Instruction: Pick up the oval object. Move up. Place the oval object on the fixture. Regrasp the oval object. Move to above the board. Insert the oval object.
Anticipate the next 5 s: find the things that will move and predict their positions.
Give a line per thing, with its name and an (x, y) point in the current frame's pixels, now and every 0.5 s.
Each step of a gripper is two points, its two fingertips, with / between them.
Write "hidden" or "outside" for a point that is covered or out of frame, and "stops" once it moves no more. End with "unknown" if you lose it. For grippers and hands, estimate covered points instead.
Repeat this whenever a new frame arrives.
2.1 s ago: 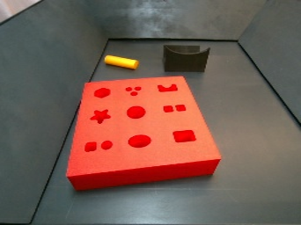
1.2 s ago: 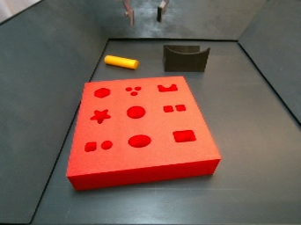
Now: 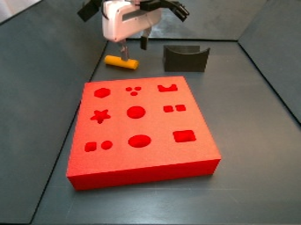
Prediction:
yellow oval peg: (121, 62) (121, 62) (121, 62) (121, 62) (122, 62) (122, 62) (121, 53) (121, 37) (121, 20) (126, 11) (136, 6)
gripper: (144, 51)/(128, 60) (142, 55)/(127, 66) (138, 59)/(124, 70) (135, 63)/(129, 69) (136, 65)/(129, 70) (135, 64)/(128, 69) (135, 55)/(128, 60) (135, 40)/(128, 45) (134, 20)/(126, 25) (134, 5)/(125, 9) (150, 10)/(139, 13)

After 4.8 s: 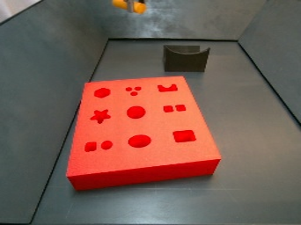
yellow oval peg: (129, 5) (147, 7) (162, 7) (175, 4) (185, 5) (187, 10) (185, 28) (185, 45) (185, 52) stops
gripper: (144, 9)/(133, 12) (160, 12)/(148, 14) (171, 13)/(158, 14) (186, 7)/(172, 7) (198, 6)/(183, 7) (199, 6)/(184, 7) (196, 28)/(183, 29) (195, 50)/(182, 49) (201, 51)/(177, 50) (207, 34)/(178, 34) (212, 12)/(180, 12)

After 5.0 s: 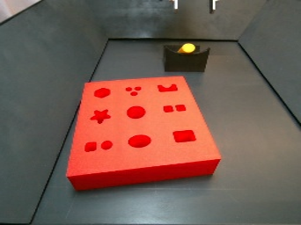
yellow oval peg: (184, 53) (184, 53) (184, 53) (184, 53) (184, 53) (184, 53) (184, 53) (184, 53) (184, 53) (184, 53) (185, 45)
gripper: (212, 12)/(180, 12) (217, 2)/outside (216, 2)/outside (214, 2)/outside outside outside outside (204, 13)/(173, 12) (200, 34)/(171, 34) (198, 50)/(171, 50) (192, 46)/(179, 46)

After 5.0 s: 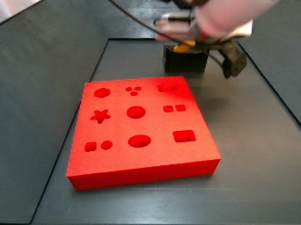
yellow oval peg: (185, 45) (186, 24) (187, 11) hidden hidden hidden hidden hidden (125, 6) (124, 48) (123, 75)
gripper: (192, 46)/(179, 46) (193, 24)/(181, 24) outside outside outside outside outside outside outside (142, 46)/(109, 46) (141, 65)/(110, 66)

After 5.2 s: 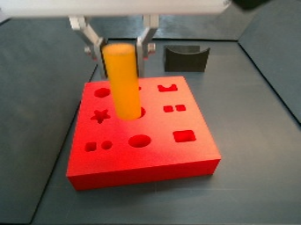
yellow oval peg: (123, 82) (131, 100) (131, 109) (133, 114) (136, 114) (135, 115) (132, 120) (134, 120) (142, 123) (148, 127) (157, 129)
red board with shaped holes: (140, 130) (140, 130) (140, 130) (140, 130) (140, 130) (140, 130) (140, 130) (141, 130) (143, 130) (149, 129) (159, 125)
gripper: (141, 73)/(111, 74) (147, 92)/(119, 94) (146, 106)/(119, 109) (148, 105)/(121, 108) (151, 105)/(125, 108) (149, 107)/(123, 110) (146, 112)/(120, 115) (147, 111)/(121, 114) (157, 115)/(132, 119) (157, 127)/(133, 130) (166, 134)/(143, 135)

